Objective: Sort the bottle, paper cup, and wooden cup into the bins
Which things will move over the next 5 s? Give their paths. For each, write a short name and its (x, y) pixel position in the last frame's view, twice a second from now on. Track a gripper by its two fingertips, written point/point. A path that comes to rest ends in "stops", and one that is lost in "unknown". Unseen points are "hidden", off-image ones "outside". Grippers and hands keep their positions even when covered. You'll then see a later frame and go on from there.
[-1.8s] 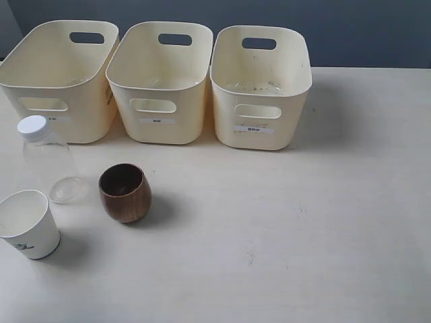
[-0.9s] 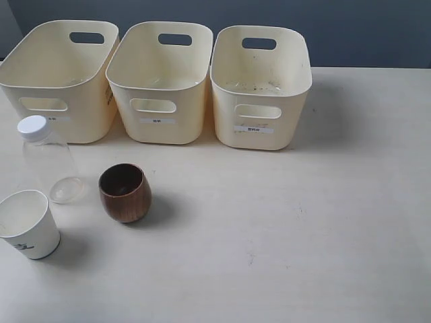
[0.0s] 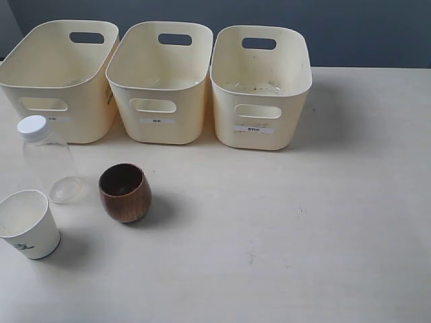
brown wooden cup: (125, 193) (125, 193) (125, 193) (125, 193) (125, 193) (125, 193) (118, 175) (84, 111) (55, 36) (78, 43) (84, 56)
black robot gripper: outside outside (283, 113)/(251, 61) (239, 146)/(212, 101) (183, 186)/(163, 151) (128, 227)/(115, 202) (111, 222)/(102, 192) (80, 168)/(72, 128) (51, 89)/(45, 53) (69, 79)/(67, 53) (68, 72)/(63, 47)

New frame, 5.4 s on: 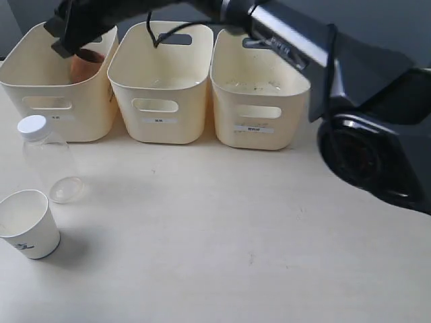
white paper cup: (29, 224) (29, 224) (30, 224) (35, 225) (33, 159) (106, 42) (143, 49) (168, 90) (163, 85) (157, 82) (157, 82)
black robot gripper: (59, 52)/(51, 28) (60, 161)/(41, 142) (62, 251)/(34, 233) (66, 264)/(38, 240) (51, 214)/(34, 185) (106, 80)/(104, 60) (137, 61)/(139, 42) (157, 76)/(160, 54) (121, 88)/(118, 67) (47, 132)/(23, 122) (38, 141)/(14, 130)

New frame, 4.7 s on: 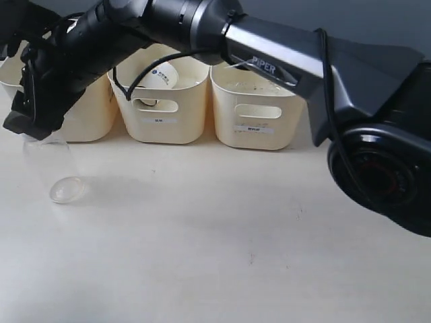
clear plastic bottle with white cap: (51, 161) (51, 161) (55, 160) (55, 159) (42, 124) (96, 46) (178, 12) (231, 22) (242, 53) (244, 74) (243, 84)
black robot gripper: (39, 137)/(12, 126) (38, 144)/(15, 133) (49, 141)/(26, 133) (50, 147)/(31, 136) (40, 118)/(17, 102) (73, 27)/(62, 15) outside outside (228, 40)/(252, 46) (226, 46)/(249, 52) (225, 58)/(246, 66)

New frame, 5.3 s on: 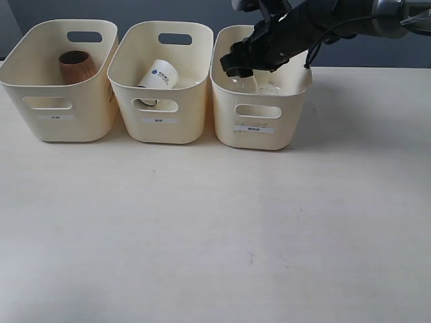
black robot gripper: (225, 66)/(244, 73) (257, 62)/(273, 58) (320, 51)/(329, 27) (424, 92)/(430, 67) outside outside outside outside outside outside outside

